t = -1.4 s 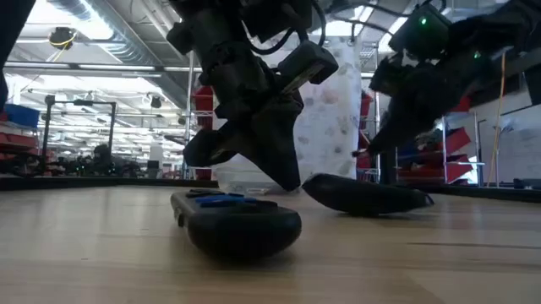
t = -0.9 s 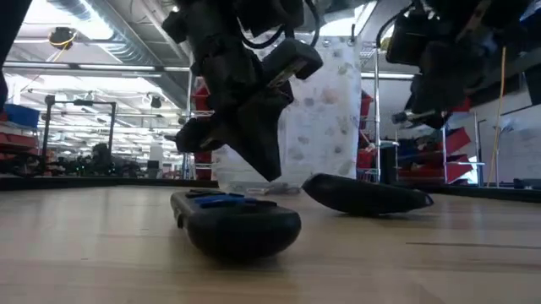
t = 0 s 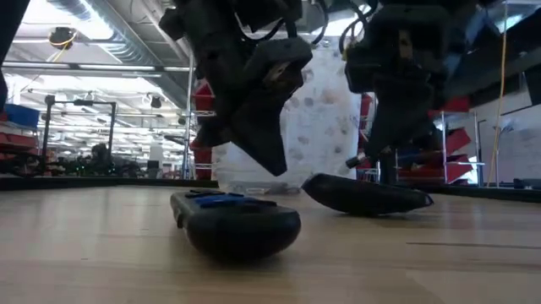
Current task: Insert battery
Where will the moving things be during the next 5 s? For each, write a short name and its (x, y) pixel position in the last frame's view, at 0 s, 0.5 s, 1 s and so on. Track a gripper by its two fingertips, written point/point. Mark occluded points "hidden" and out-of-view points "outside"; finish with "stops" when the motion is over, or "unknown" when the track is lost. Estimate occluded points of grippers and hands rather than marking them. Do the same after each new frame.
black remote with white label: (366, 194) (364, 194) (362, 193) (361, 192) (368, 186) (409, 194) (431, 199) (431, 196) (435, 197) (431, 195) (425, 193)
black and silver battery: (358, 160) (362, 165) (366, 171) hidden hidden (372, 174) (384, 165) (429, 160) (440, 170) hidden hidden
left gripper: (281, 175)/(276, 173) (283, 175)/(276, 173) (284, 175)/(277, 173) (293, 177)/(287, 175) (309, 199)/(303, 197) (312, 203)/(306, 202) (313, 200)/(306, 200) (310, 196)/(302, 195) (305, 199)/(296, 199) (311, 200)/(303, 200) (329, 189)/(320, 190)
right gripper: (370, 160)/(364, 155) (366, 168)/(360, 163) (362, 176)/(355, 171) (358, 182)/(351, 177) (359, 180)/(352, 175) (380, 176)/(373, 171) (396, 162)/(390, 157) (440, 158)/(432, 155) (446, 170)/(437, 168) (429, 177)/(419, 175) (416, 178)/(406, 176)

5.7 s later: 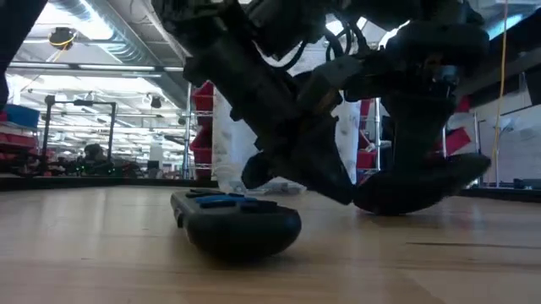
black remote with white label: (419, 186) (419, 184) (418, 183) (423, 186) (436, 192) (449, 199) (451, 201) (446, 200) (446, 199) (442, 199) (436, 200)
black and silver battery: hidden hidden hidden hidden hidden (403, 166) (415, 167) (434, 169) (451, 179) hidden (437, 180)
left gripper: (351, 202)/(344, 202) (347, 208)/(340, 208) (350, 192)/(343, 192) (364, 157)/(356, 158) (359, 173)/(351, 174) (353, 189)/(345, 190) (348, 197)/(340, 199) (344, 201)/(336, 202) (330, 183)/(321, 183) (315, 183)/(307, 185) (322, 180)/(313, 181)
right gripper: (408, 177)/(398, 175) (406, 175)/(396, 173) (407, 173)/(397, 170) (409, 171)/(399, 169) (408, 165)/(399, 163) (408, 159)/(399, 157) (419, 158)/(411, 156) (439, 160)/(430, 158) (464, 185)/(454, 182) (449, 181)/(440, 178) (502, 153)/(492, 149)

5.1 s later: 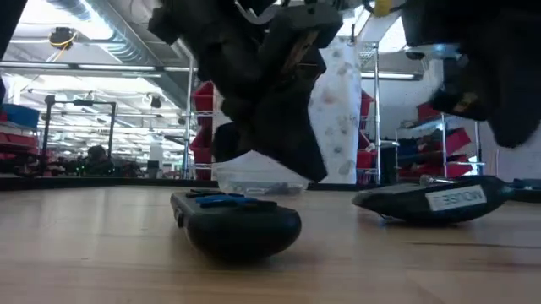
black remote with white label: (435, 200) (436, 200) (445, 201) (441, 201) (440, 201) (440, 201) (434, 201) (423, 202) (417, 202) stops
black and silver battery: (437, 180) (428, 180) (423, 179) (420, 178) (420, 178) (420, 178) (414, 178) (399, 177) (391, 178) stops
left gripper: (323, 179)/(314, 181) (339, 180)/(331, 182) (339, 182)/(330, 183) (340, 182)/(330, 183) (340, 185)/(330, 186) (340, 193)/(331, 195) (343, 198)/(334, 200) (344, 195)/(336, 197) (338, 194)/(330, 195) (324, 194)/(317, 194) (329, 202)/(322, 202)
right gripper: (513, 147)/(502, 144) (494, 192)/(484, 189) (456, 169)/(447, 166) (452, 152)/(443, 149) (435, 172)/(427, 168) (433, 172)/(426, 169) (440, 182)/(432, 179) (422, 182)/(414, 178) (410, 173)/(402, 170) (418, 174)/(410, 171) (417, 180)/(409, 176)

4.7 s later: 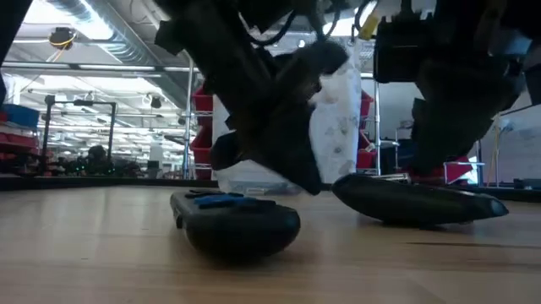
black remote with white label: (417, 202) (420, 203) (414, 204) (399, 203) (382, 201) (374, 200) (376, 201) (375, 200) (372, 198) stops
black and silver battery: (391, 177) (386, 179) (381, 180) (371, 179) (357, 178) (352, 177) (355, 179) hidden hidden hidden hidden
left gripper: (319, 193)/(312, 193) (336, 207)/(329, 208) (344, 213)/(336, 214) (326, 204)/(318, 205) (295, 190)/(287, 190) (302, 152)/(293, 153) (341, 160)/(332, 161) (359, 183)/(350, 184) (355, 176)/(347, 178) (344, 175)/(336, 177) (329, 185)/(321, 186)
right gripper: (422, 175)/(413, 171) (415, 184)/(406, 180) (400, 188)/(391, 184) (387, 189)/(378, 184) (377, 188)/(369, 183) (374, 187)/(365, 182) (377, 186)/(368, 182) (382, 180)/(373, 175) (390, 157)/(381, 153) (388, 153)/(379, 148) (377, 165)/(368, 161)

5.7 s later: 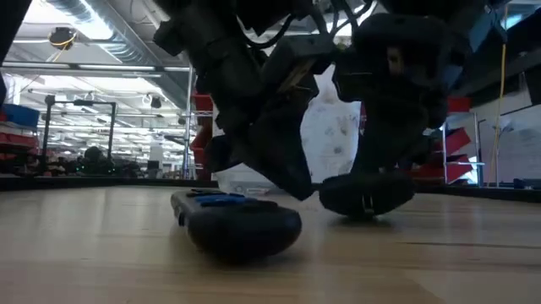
black remote with white label: (367, 194) (369, 195) (371, 196) (373, 198) (362, 197) (352, 197) (348, 197) stops
left gripper: (309, 198)/(300, 198) (289, 199)/(280, 199) (269, 200)/(259, 200) (249, 201)/(238, 201) (237, 163)/(227, 163) (225, 124)/(215, 124) (216, 64)/(207, 63) (217, 63)/(204, 62) (223, 105)/(203, 105) (227, 140)/(205, 142) (228, 164)/(209, 170)
right gripper: (363, 182)/(353, 178) (379, 185)/(369, 182) (395, 188)/(385, 185) (412, 191)/(401, 188) (375, 171)/(366, 167) (338, 150)/(332, 146) (319, 66)/(313, 61) (308, 46)/(303, 39) (300, 81)/(296, 71) (294, 102)/(291, 92) (293, 105)/(290, 95)

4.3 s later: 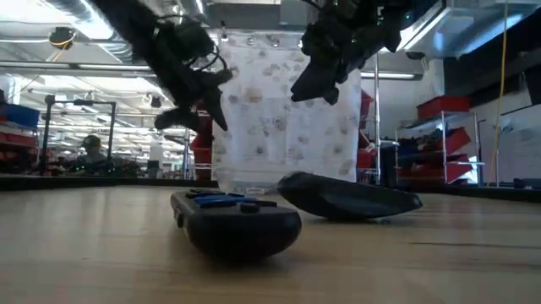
clear plastic container: (262, 181) (259, 180) (262, 173) (277, 153) (274, 148) (270, 143) (271, 143) (273, 143) (274, 142) (273, 140) (270, 139)
left gripper: (227, 130)/(203, 131) (228, 155)/(207, 159) (234, 168)/(217, 175) (250, 144)/(239, 148) (246, 137)/(237, 140) (242, 130)/(236, 131) (244, 129)/(238, 130) (248, 130)/(242, 131) (250, 130)/(244, 131) (249, 129)/(243, 130) (244, 129)/(238, 130)
right gripper: (295, 101)/(292, 90) (294, 104)/(290, 94) (293, 106)/(290, 97) (292, 116)/(289, 108) (285, 136)/(280, 128) (278, 155)/(271, 148) (274, 163)/(265, 153) (274, 166)/(265, 153) (276, 169)/(269, 153) (273, 168)/(270, 149) (269, 164)/(269, 144)

